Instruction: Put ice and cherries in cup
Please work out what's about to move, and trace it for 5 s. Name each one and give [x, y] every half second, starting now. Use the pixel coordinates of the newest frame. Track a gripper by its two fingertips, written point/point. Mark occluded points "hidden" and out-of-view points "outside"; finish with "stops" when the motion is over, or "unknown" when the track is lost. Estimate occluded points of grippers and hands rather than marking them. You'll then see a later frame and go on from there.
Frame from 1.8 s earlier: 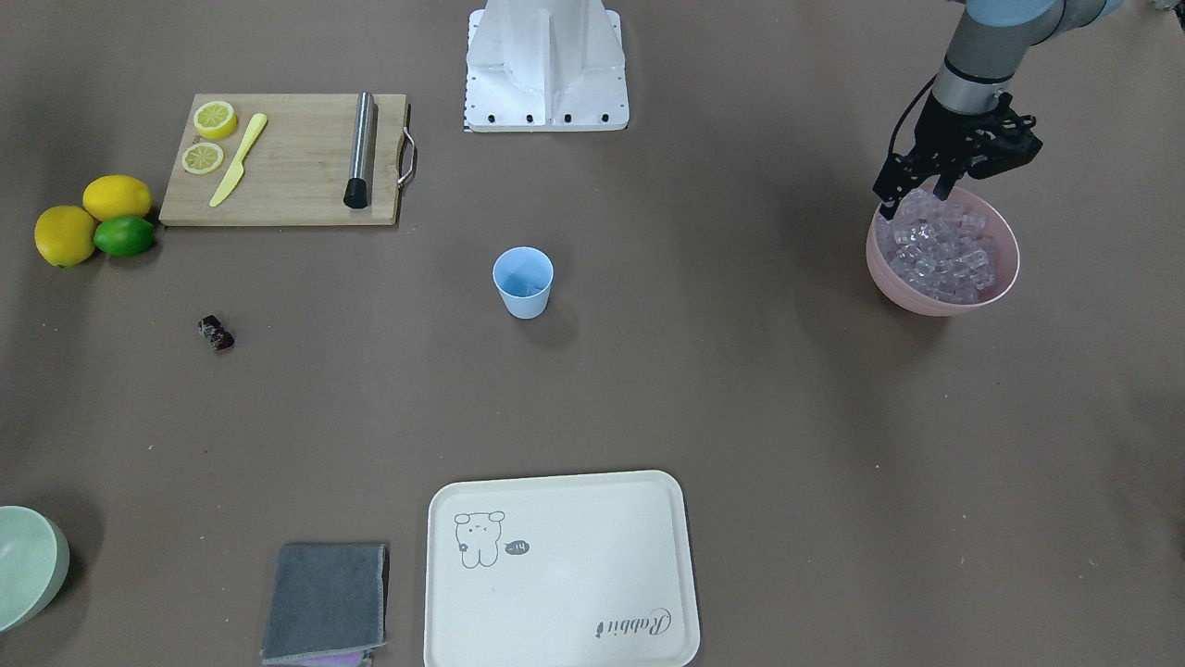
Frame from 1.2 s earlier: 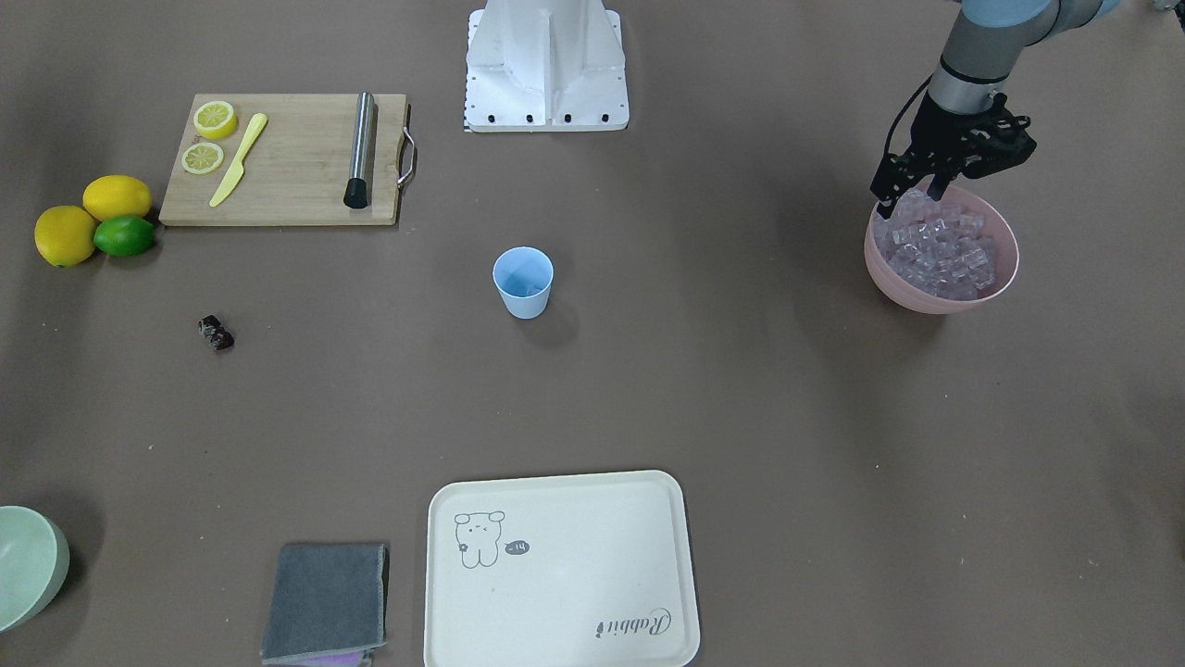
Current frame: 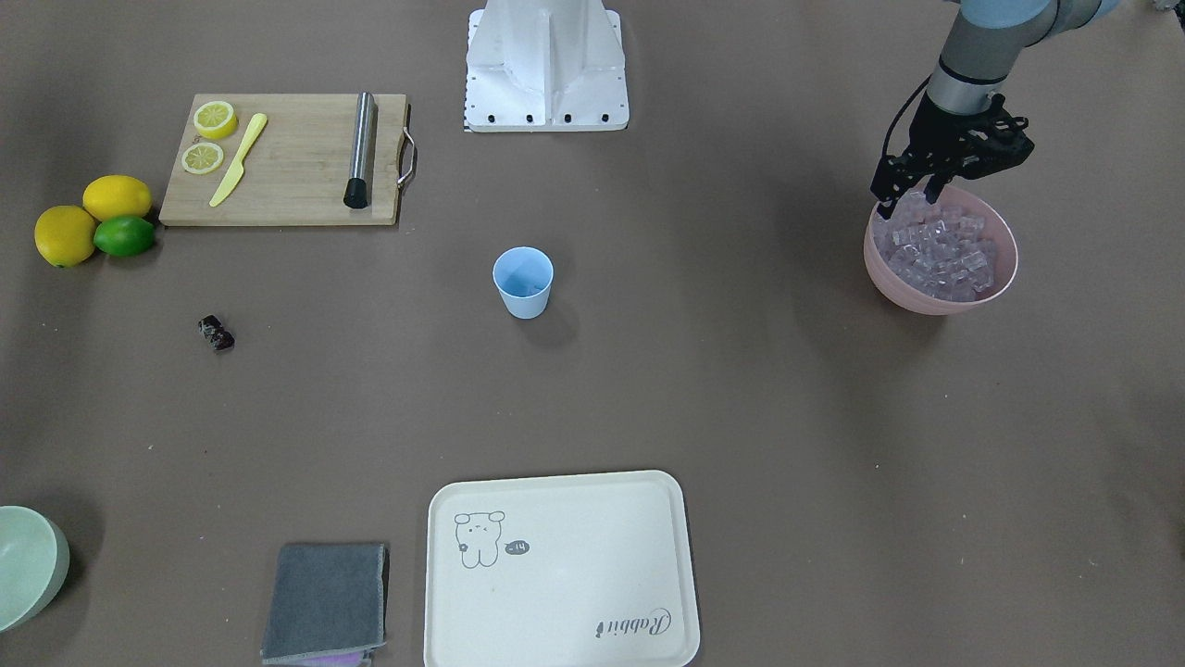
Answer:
clear ice cubes: [909, 204] [909, 204] [909, 205] [913, 206] [928, 208] [940, 210] [882, 228] [800, 237] [680, 232] [560, 227] [535, 242]
robot's left gripper: [926, 204]/[884, 217] [923, 205]/[885, 217] [922, 205]/[884, 217] [924, 207]/[886, 217] [944, 209]/[904, 218] [957, 211]/[918, 220] [925, 231]/[882, 239] [825, 236]/[776, 244] [680, 234]/[629, 240] [581, 227]/[531, 230] [544, 250]/[494, 253]

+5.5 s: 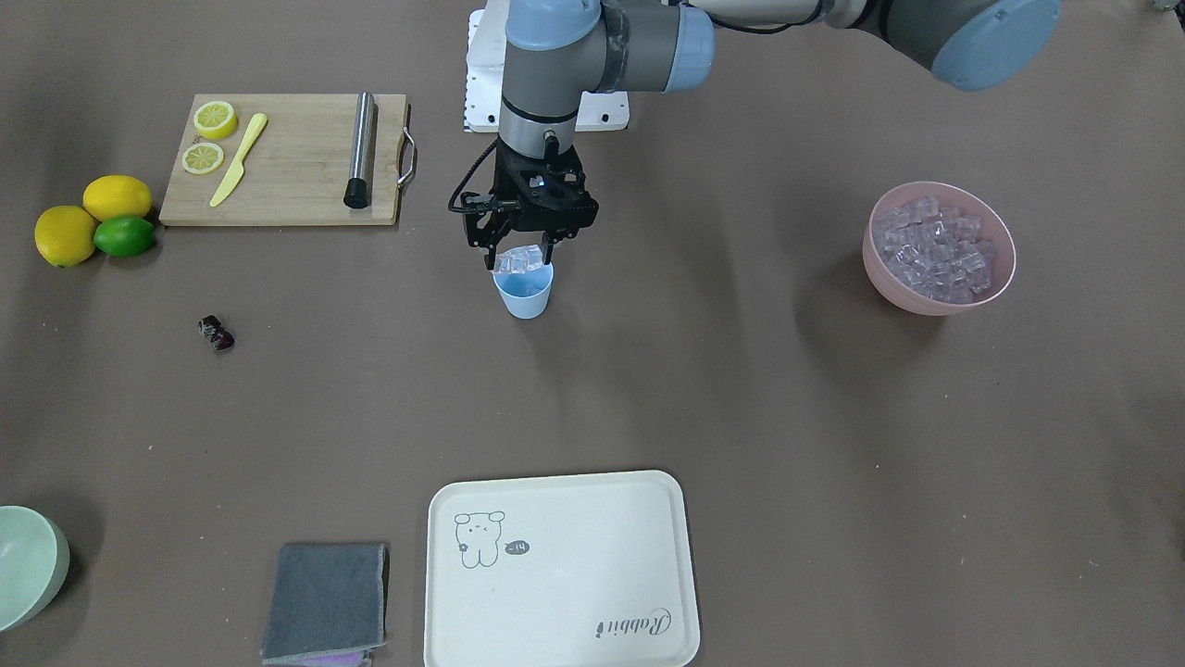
clear ice cubes: [520, 259] [522, 273] [522, 283] stops
dark cherries: [217, 333] [217, 333] [217, 333] [217, 333] [217, 333] [217, 333] [217, 333] [217, 333] [217, 333] [218, 333] [248, 325]
robot's left gripper: [541, 262]/[492, 266] [556, 262]/[496, 267] [565, 256]/[498, 261] [663, 257]/[588, 256] [776, 282]/[691, 283] [836, 289]/[744, 291] [864, 294]/[769, 297] stops
robot's right gripper: outside outside outside outside outside [153, 280]/[79, 310] [206, 304]/[136, 330] [238, 317]/[172, 343] [228, 328]/[171, 348] [217, 337]/[203, 342] [209, 331]/[208, 331]

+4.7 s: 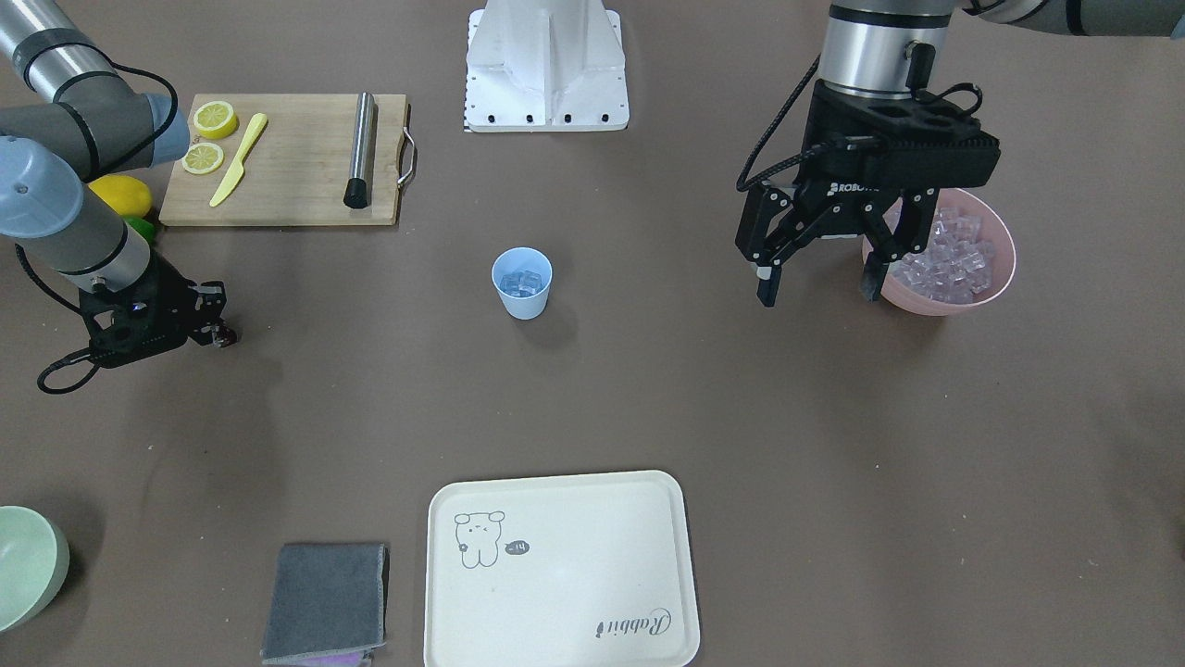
dark cherries: [219, 333] [266, 320] [341, 302] [472, 275] [496, 269] [513, 267] [517, 273] [522, 279] stops
robot's left gripper: [865, 298]/[770, 302] [868, 299]/[773, 303] [944, 308]/[845, 308] [1092, 310]/[990, 302] outside/[1105, 302] outside/[1149, 316] outside/[1157, 334] outside/[1168, 326] outside/[1175, 279] outside outside
robot's right gripper: [209, 338]/[209, 338] [214, 322]/[214, 322] [327, 306]/[326, 306] [460, 276]/[460, 276] [494, 269]/[493, 269] [504, 264]/[504, 264] [512, 261]/[511, 261] [525, 258]/[490, 268] [449, 258]/[374, 270] [197, 281]/[113, 295] outside

